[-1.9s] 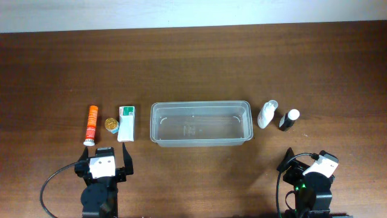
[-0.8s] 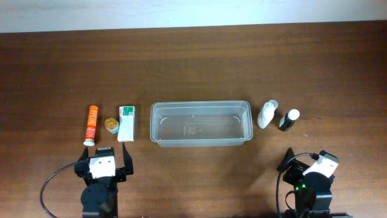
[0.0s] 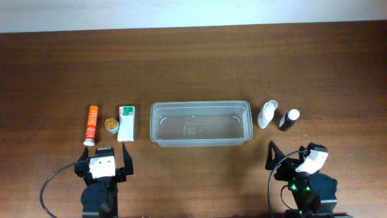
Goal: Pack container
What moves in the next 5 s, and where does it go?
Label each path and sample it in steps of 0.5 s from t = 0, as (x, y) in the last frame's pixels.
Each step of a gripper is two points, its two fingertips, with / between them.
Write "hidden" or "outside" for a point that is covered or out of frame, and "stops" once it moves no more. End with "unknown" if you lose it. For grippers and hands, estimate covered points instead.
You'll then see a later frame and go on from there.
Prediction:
white spray bottle: (267, 114) (267, 114) (267, 114) (267, 114) (267, 114) (273, 98) (246, 116) (237, 122) (242, 119) (241, 120) (240, 117)
robot's right gripper: (272, 143)/(298, 148) (274, 127)/(305, 129) (267, 96)/(295, 101) (265, 105)/(281, 109) (266, 106)/(271, 107) (274, 89)/(279, 89) (242, 104)/(246, 104) (237, 112)/(241, 112) (241, 109)/(245, 109) (239, 111)/(247, 112) (238, 100)/(257, 102)

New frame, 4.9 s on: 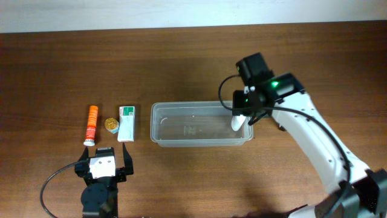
dark bottle with white cap: (289, 120) (289, 120) (289, 120) (289, 120) (287, 106) (273, 91) (233, 111) (224, 121) (226, 124) stops
robot's right gripper: (237, 108)/(253, 109) (297, 93)/(319, 102) (285, 109)/(299, 114) (285, 113)/(294, 116) (291, 117)/(294, 119) (281, 80)/(285, 81) (226, 107)/(230, 107) (224, 115)/(228, 115) (222, 113)/(235, 113) (245, 77)/(269, 79) (341, 68)/(372, 93)

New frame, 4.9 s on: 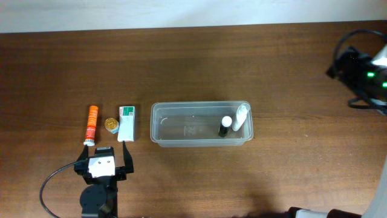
orange tube: (91, 125) (91, 125) (91, 125) (91, 125) (91, 125) (91, 125) (108, 113) (133, 96) (165, 90) (194, 108) (201, 112)
robot's left gripper: (88, 146)/(123, 142) (103, 140)/(136, 142) (42, 122)/(82, 107) (59, 118)/(87, 106) (69, 124)/(98, 120) (84, 129)/(102, 126) (91, 130)/(96, 130) (78, 91)/(84, 90) (172, 89)/(175, 95) (189, 108)/(189, 114) (201, 112)/(201, 118)
robot's right gripper: (336, 66)/(368, 90) (344, 70)/(373, 96) stops

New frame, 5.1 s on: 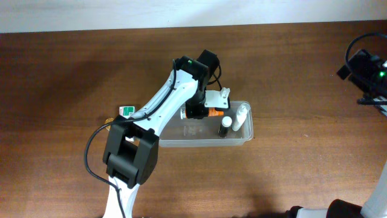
orange tube: (202, 112) (206, 111) (206, 115) stops
small jar with gold lid: (112, 125) (112, 125) (112, 125) (112, 125) hidden (112, 125) (112, 125) (112, 126) (112, 126) (110, 126) (113, 93)
robot's left gripper: (201, 112)/(201, 117) (205, 111)/(205, 117) (205, 115)/(206, 122) (201, 117)/(203, 125) (156, 84)/(162, 91) (89, 89)/(118, 90) (97, 113)/(116, 112) (104, 123)/(120, 122) (110, 124)/(119, 124) (108, 128)/(118, 128) (109, 87)/(121, 89)

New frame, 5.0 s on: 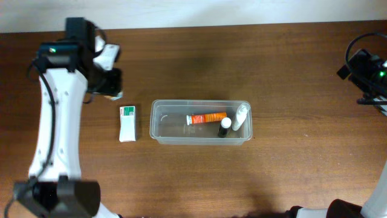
small jar with gold lid: (113, 93) hidden hidden hidden (180, 124) (180, 124) (180, 124) (180, 124) (180, 124) hidden hidden
white and green box: (128, 124) hidden hidden (128, 124) (128, 124) (128, 124) (129, 124) (128, 121) (148, 104) (179, 111) (196, 129)
robot's left gripper: (109, 87)/(121, 89) (172, 97)/(182, 103) (178, 116)/(187, 121) (177, 119)/(186, 124) (174, 103)/(189, 110) (111, 110)/(135, 111) (121, 128)/(140, 128) (126, 131)/(138, 131) (125, 88)/(138, 92) (181, 107)/(186, 120) (189, 120)/(191, 135)

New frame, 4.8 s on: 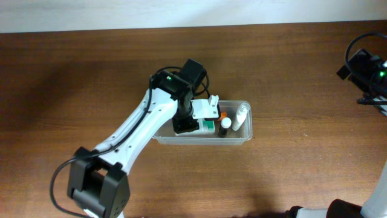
white and green box: (195, 128) (197, 131) (199, 134) stops
robot's left gripper: (189, 116)/(191, 130) (185, 110)/(189, 126) (103, 66)/(134, 82) (48, 83)/(90, 78) (48, 84)/(90, 78) (48, 84)/(90, 78) (48, 84)/(90, 78) (48, 84)/(90, 78) (48, 84)/(90, 78) (48, 84)/(90, 78) (51, 83)/(95, 80)
robot's right gripper: (343, 70)/(372, 96) (343, 70)/(372, 96) (343, 70)/(372, 96) (343, 70)/(372, 96) (319, 70)/(352, 92) (350, 111)/outside (312, 137)/(348, 148) (283, 154)/(312, 161) (279, 157)/(307, 164) stops

